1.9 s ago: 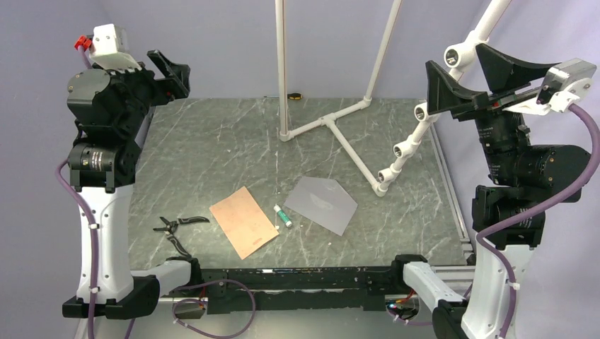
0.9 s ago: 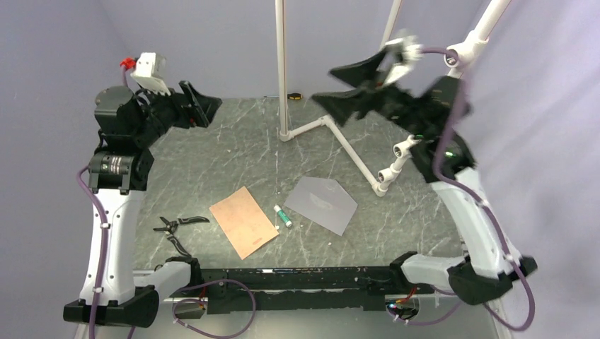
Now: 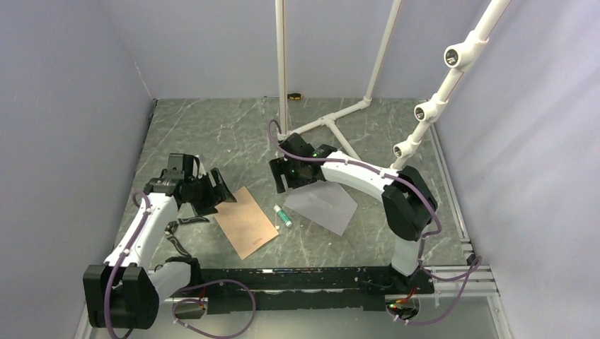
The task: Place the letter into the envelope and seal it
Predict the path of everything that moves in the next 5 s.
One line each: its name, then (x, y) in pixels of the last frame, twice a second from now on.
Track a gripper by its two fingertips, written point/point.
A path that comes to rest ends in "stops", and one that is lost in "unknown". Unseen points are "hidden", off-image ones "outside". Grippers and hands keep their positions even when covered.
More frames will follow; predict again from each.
tan paper letter: (244, 222) (244, 222) (244, 222) (245, 218) (254, 177) (264, 104) (258, 105) (252, 121) (249, 129) (245, 154) (246, 165)
robot's left gripper: (217, 210)/(235, 200) (222, 214)/(228, 209) (224, 222)/(226, 221) (225, 223)/(226, 221) (212, 175)/(232, 163) (225, 136)/(241, 130) (240, 116)/(242, 116) (240, 112)/(240, 112) (241, 117)/(241, 117) (243, 143)/(243, 143) (242, 154)/(242, 154)
robot's right gripper: (278, 190)/(299, 184) (253, 188)/(268, 183) (245, 194)/(256, 191) (243, 200)/(244, 200) (251, 162)/(251, 162) (279, 84)/(279, 84) (279, 79)/(279, 79) (281, 101)/(286, 87) (282, 113)/(289, 97) (261, 155)/(264, 130) (265, 158)/(264, 151)

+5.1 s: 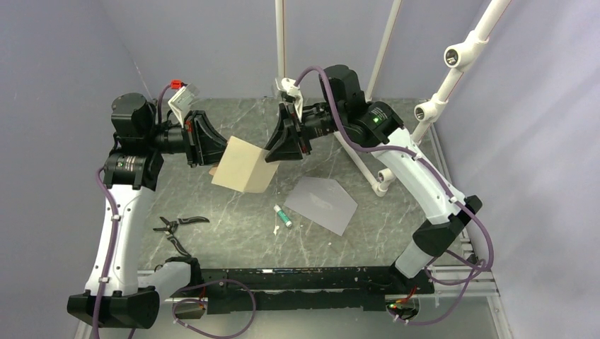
tan paper letter: (246, 166) (256, 157) (292, 125) (277, 143) (277, 150) (277, 152) (274, 128) (270, 111) (274, 110) (302, 157) (326, 187)
robot's left gripper: (242, 154)/(242, 154) (242, 143)/(243, 151) (209, 124)/(229, 128) (263, 134)/(271, 148) (271, 151)/(272, 155) (274, 156)/(274, 156) (270, 127)/(270, 127) (268, 111)/(268, 111) (267, 112)/(271, 117) (254, 173)/(272, 173) (288, 187)/(297, 186)
robot's right gripper: (265, 159)/(264, 152) (269, 153)/(269, 153) (297, 128)/(297, 128) (278, 136)/(278, 136) (277, 140)/(277, 140) (277, 144)/(280, 134) (283, 111)/(295, 102) (273, 108)/(275, 102) (274, 101)/(274, 101) (305, 154)/(305, 154) (332, 189)/(332, 189)

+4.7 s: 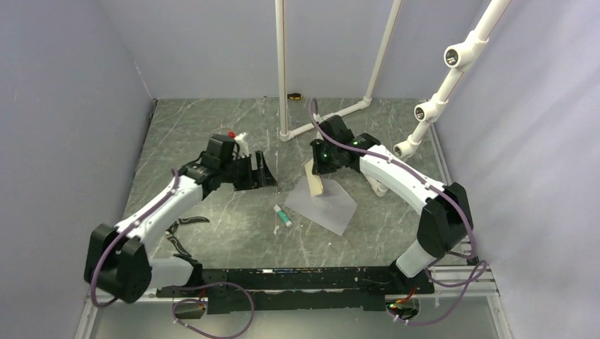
tan paper letter: (314, 177) (331, 191) (343, 200) (340, 196) (332, 189) (326, 179) (321, 181) (316, 182) stops
grey envelope: (322, 203) (322, 203) (322, 202) (319, 196) (315, 188) stops
robot's left gripper: (258, 186)/(276, 183) (296, 185)/(303, 184) (298, 204)/(306, 204) (296, 191)/(302, 192) (288, 176)/(302, 178) (281, 180)/(295, 181) (281, 183)/(292, 182) (285, 184)/(292, 183) stops
robot's right gripper: (314, 172)/(314, 172) (336, 192)/(336, 192) (343, 193)/(343, 193) (338, 190)/(338, 190) (330, 178)/(331, 178) (325, 174)/(326, 174) (322, 177)/(322, 177) (312, 178)/(313, 178) (308, 178)/(321, 179) (312, 180)/(323, 180) (304, 181)/(316, 182)

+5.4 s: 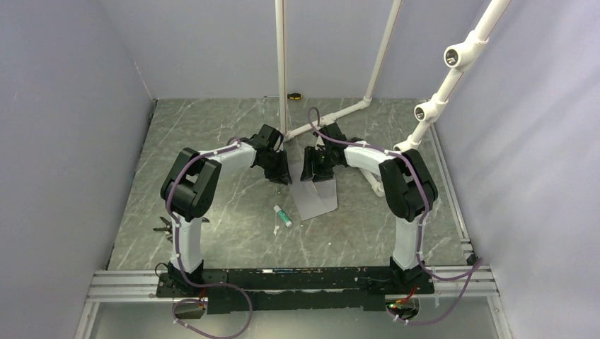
green and white glue stick: (283, 216) (283, 216) (283, 216) (283, 216) (283, 215) (296, 171) (288, 144) (287, 138) (287, 140) (285, 144) (284, 146)
small white glue cap: (277, 208) (277, 208) hidden hidden hidden hidden hidden hidden (292, 135) (291, 138) (290, 141)
robot's left gripper: (287, 184)/(291, 183) (280, 184)/(288, 183) (238, 172)/(250, 168) (203, 185)/(224, 173) (202, 187)/(224, 172) (232, 171)/(251, 163) (287, 151)/(293, 152) (294, 145)/(295, 146) (295, 148)/(297, 150) (287, 148)/(288, 151) (285, 154)/(286, 156)
robot's right gripper: (301, 180)/(312, 181) (308, 175)/(321, 175) (273, 211)/(286, 202) (271, 215)/(283, 206) (278, 207)/(280, 206) (291, 163)/(294, 163) (283, 128)/(285, 129) (286, 127)/(288, 128) (290, 129)/(302, 132) (287, 136)/(298, 136) (286, 139)/(292, 140)

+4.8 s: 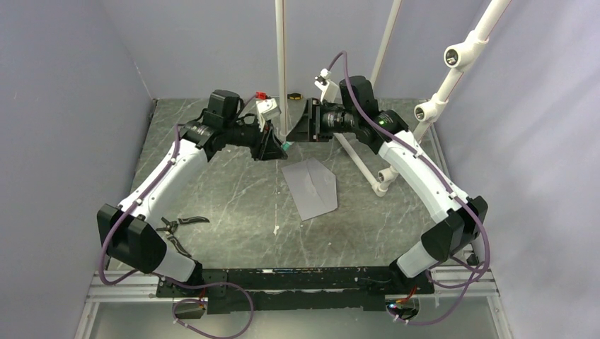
green and white glue stick: (285, 146) (284, 147) (282, 147) (271, 150) (268, 155) (260, 158) (248, 161) (210, 147) (193, 147) (200, 142) (232, 127)
small white glue cap: (291, 140) (289, 142) (287, 142) (277, 144) (273, 148) hidden hidden hidden hidden hidden (274, 213)
robot's left gripper: (286, 153)/(287, 156) (285, 154)/(286, 157) (284, 153)/(285, 156) (270, 155)/(271, 158) (270, 159)/(270, 163) (268, 178)/(268, 181) (249, 168)/(252, 170) (213, 154)/(217, 154) (196, 155)/(201, 154) (203, 150)/(207, 149) (244, 130)/(247, 131)
robot's right gripper: (286, 138)/(294, 139) (284, 141)/(291, 142) (285, 141)/(288, 141) (273, 140)/(276, 141) (273, 144)/(275, 144) (281, 115)/(283, 112) (284, 142)/(289, 141) (274, 206)/(278, 202) (272, 214)/(276, 210) (265, 216)/(280, 205) (259, 169)/(276, 159)

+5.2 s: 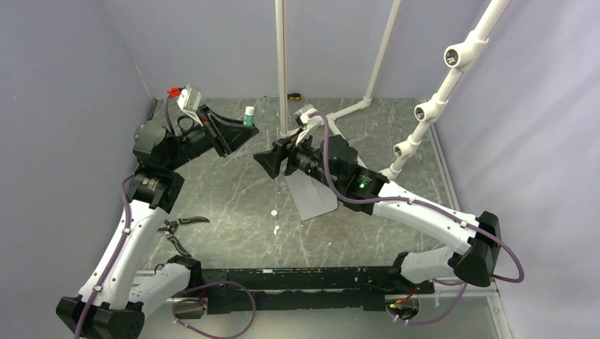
green and white glue stick: (248, 120) (254, 128) (257, 131) (259, 129) (262, 127) (261, 125) (254, 111) (251, 103) (247, 100) (248, 109) (244, 103)
robot's left gripper: (254, 125)/(256, 127) (261, 136)/(262, 139) (264, 138)/(264, 142) (263, 135)/(264, 140) (265, 130)/(267, 140) (268, 135)/(269, 137) (260, 112)/(261, 114) (257, 104)/(258, 105) (254, 100)/(255, 102) (258, 112)/(258, 114) (249, 101)/(251, 102)
robot's right gripper: (255, 154)/(273, 143) (265, 128)/(284, 115) (254, 130)/(267, 119) (257, 123)/(259, 121) (261, 122)/(263, 120) (257, 130)/(266, 119) (262, 134)/(273, 122) (251, 124)/(255, 116) (251, 113)/(251, 112) (260, 123)/(258, 122) (241, 130)/(257, 108)

